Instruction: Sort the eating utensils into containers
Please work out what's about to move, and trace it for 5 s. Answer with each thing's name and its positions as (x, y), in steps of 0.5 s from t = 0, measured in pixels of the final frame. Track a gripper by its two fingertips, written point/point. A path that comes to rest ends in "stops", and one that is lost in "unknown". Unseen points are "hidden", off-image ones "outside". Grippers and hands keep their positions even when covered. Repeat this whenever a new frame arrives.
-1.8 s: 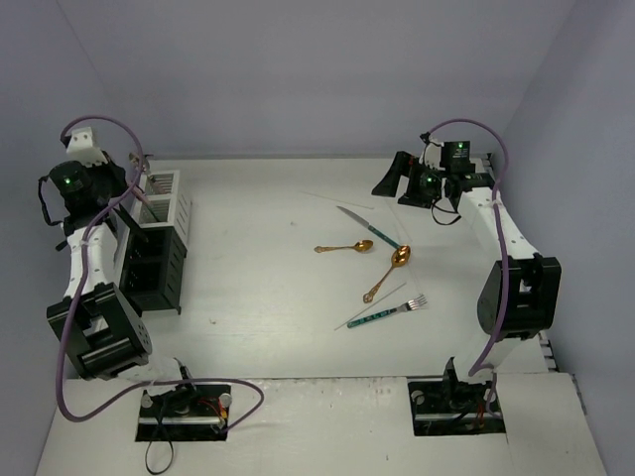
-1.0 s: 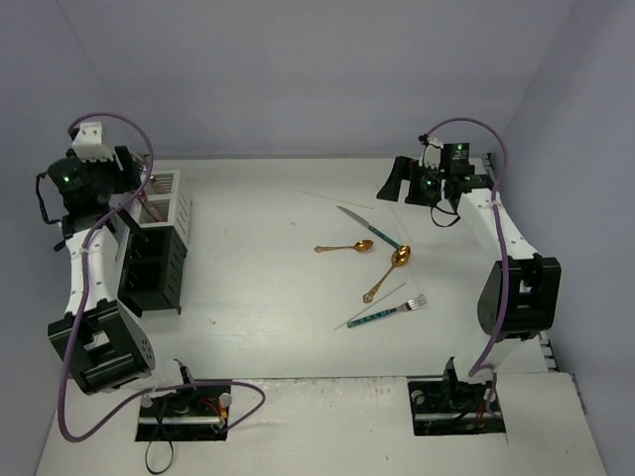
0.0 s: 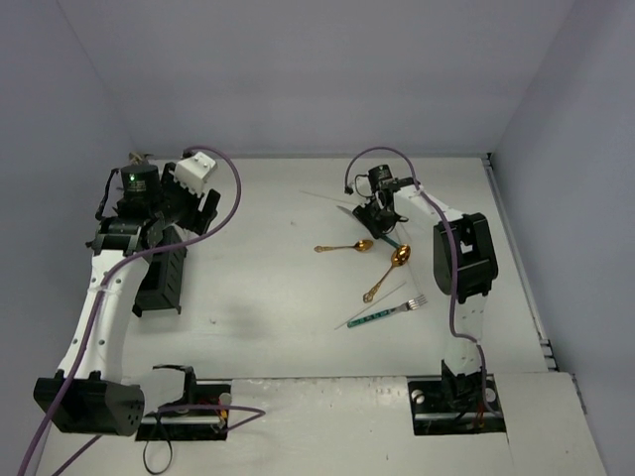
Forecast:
knife with teal handle: (369, 227) (367, 227) (347, 201) (299, 196) (277, 206) (271, 211) (239, 204) (166, 193) (122, 202) (152, 194) (141, 187)
robot's left gripper: (191, 197)/(215, 213) (191, 196)/(215, 213) (181, 186)/(208, 193) (243, 194)/(262, 190) (263, 198)/(278, 192) (274, 203)/(281, 199) (268, 206)/(271, 205) (137, 179)/(140, 177) (126, 200)/(130, 198) (181, 191)/(183, 192) (155, 183)/(158, 185)
robot's right gripper: (375, 237)/(384, 229) (376, 236)/(377, 235) (355, 203)/(358, 201) (301, 209)/(303, 208) (283, 219)/(285, 217) (278, 222)/(281, 220) (270, 229)/(286, 216) (284, 217)/(310, 196) (299, 228)/(327, 209) (301, 231)/(328, 212) (304, 229)/(331, 211)

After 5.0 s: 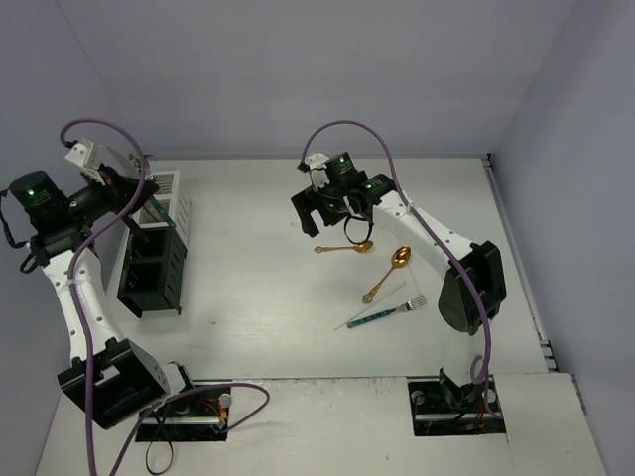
knife with teal handle: (141, 187) (116, 205) (129, 224) (132, 226) (132, 226) (132, 226) (132, 226) (132, 226) (132, 226) (132, 226) hidden
fork with teal handle: (387, 311) (387, 311) (387, 311) (387, 311) (387, 311) (387, 311) (377, 301) (347, 269) (317, 237) (284, 210) (208, 203)
robot's left gripper: (155, 183)/(158, 185) (120, 193)/(124, 193) (123, 209)/(135, 208) (110, 166)/(139, 170) (312, 263)/(320, 281) (365, 299)/(371, 318) (382, 299)/(387, 318) (384, 306)/(387, 319) (364, 312)/(365, 316) (258, 173)/(263, 175) (146, 159)/(151, 158)
robot's right gripper: (304, 229)/(331, 211) (309, 232)/(335, 214) (309, 233)/(335, 215) (331, 232)/(358, 215) (403, 202)/(435, 199) (433, 198)/(465, 202) (438, 198)/(470, 202) (443, 198)/(475, 203) (442, 198)/(474, 203) (440, 197)/(471, 203) (435, 197)/(465, 202)

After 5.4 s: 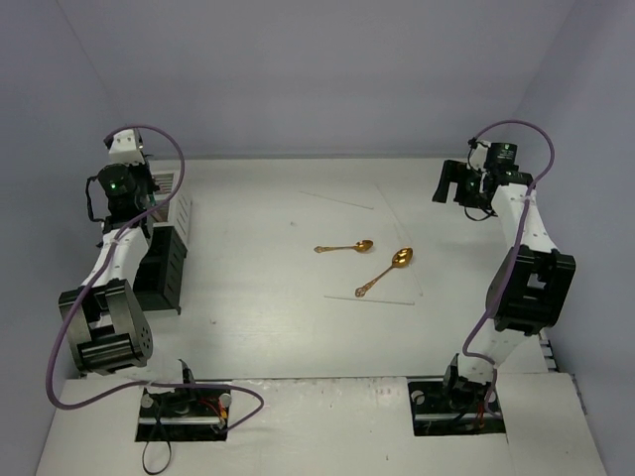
small gold spoon: (344, 247) (344, 247) (344, 247) (344, 247) (344, 247) (348, 235) (351, 231) (351, 231) (351, 231) (353, 231) (330, 233)
robot's left gripper: (142, 166)/(147, 166) (139, 181)/(151, 178) (120, 142)/(150, 140) (256, 194)/(277, 212) (332, 251)/(338, 266) (338, 249)/(340, 263) (338, 228)/(346, 240) (336, 219)/(351, 225) (345, 230)/(363, 236) (350, 235)/(357, 237) (325, 237)/(327, 238)
robot's right gripper: (433, 199)/(463, 204) (431, 200)/(461, 204) (429, 201)/(458, 205) (391, 225)/(415, 219) (415, 221)/(441, 219) (420, 220)/(447, 219) (420, 219)/(446, 218) (425, 219)/(452, 219) (426, 218)/(452, 218) (427, 216)/(454, 215) (426, 213)/(452, 211)

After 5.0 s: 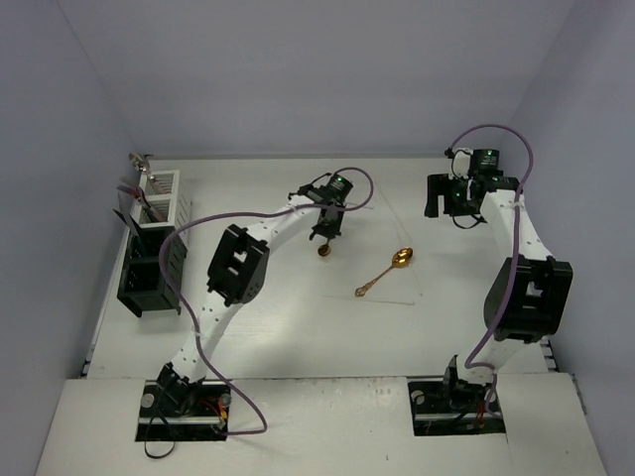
small gold spoon: (330, 233) hidden hidden hidden (130, 162) (134, 169) (139, 172) (144, 175) stops
robot's left gripper: (329, 238)/(332, 238) (285, 202)/(287, 205) (181, 215)/(180, 218) (143, 181)/(141, 184) (136, 158)/(134, 161) (139, 163)/(138, 166) (144, 181)/(142, 185) (174, 131)/(167, 148) (274, 123)/(284, 150) (366, 238)/(379, 255) (377, 265)/(390, 280)
robot's right gripper: (426, 214)/(453, 211) (415, 214)/(441, 210) (411, 216)/(436, 212) (410, 217)/(435, 213) (410, 217)/(435, 214) (411, 217)/(436, 214) (411, 217)/(436, 214) (411, 217)/(436, 214) (425, 215)/(452, 216) (439, 212)/(466, 216) (444, 212)/(470, 218)

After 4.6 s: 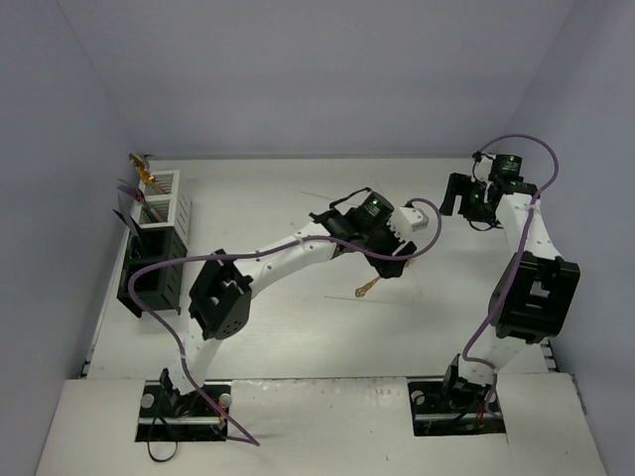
large gold spoon: (385, 272) (385, 272) (382, 270) (356, 255) (272, 200) (170, 132) (162, 138) (159, 148) (153, 158) (150, 165) (147, 173)
robot's left gripper: (386, 255)/(398, 272) (375, 264)/(388, 279) (378, 261)/(385, 270) (357, 269)/(358, 271) (274, 162)/(277, 164) (170, 132)/(174, 132) (158, 135)/(161, 135) (154, 144)/(158, 144) (151, 156)/(154, 156) (148, 157)/(151, 157) (135, 161)/(165, 155)

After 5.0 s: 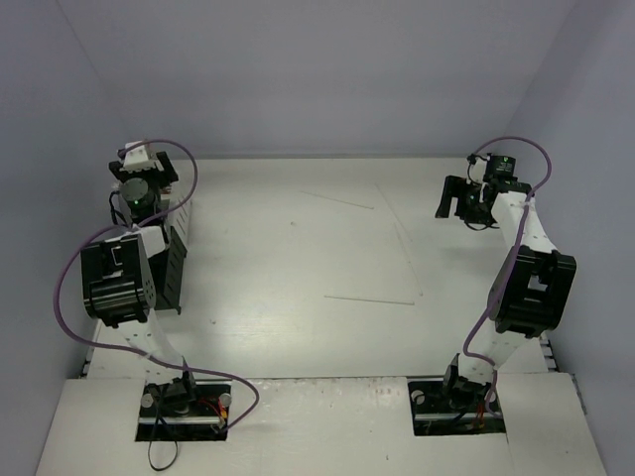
white chopstick: (369, 299) (369, 299) (369, 299) (369, 299) (369, 299) (353, 274) (317, 229) (294, 229) (248, 220) (141, 233) (133, 243)
robot's left gripper: (135, 161)/(165, 155) (115, 97)/(146, 95) (291, 217)/(301, 234) (279, 228)/(290, 239) (270, 228)/(282, 238) (245, 219)/(260, 222) (262, 205)/(276, 208) (296, 214)/(305, 216) (245, 191)/(247, 191) (145, 216)/(149, 217) (136, 235)/(140, 236)
robot's right gripper: (436, 216)/(463, 220) (431, 217)/(456, 219) (425, 237)/(446, 231) (390, 291)/(392, 280) (387, 304)/(387, 295) (381, 298)/(382, 296) (323, 242)/(323, 240) (307, 247)/(308, 246) (299, 254)/(310, 232) (316, 241)/(334, 220) (328, 246)/(347, 225)

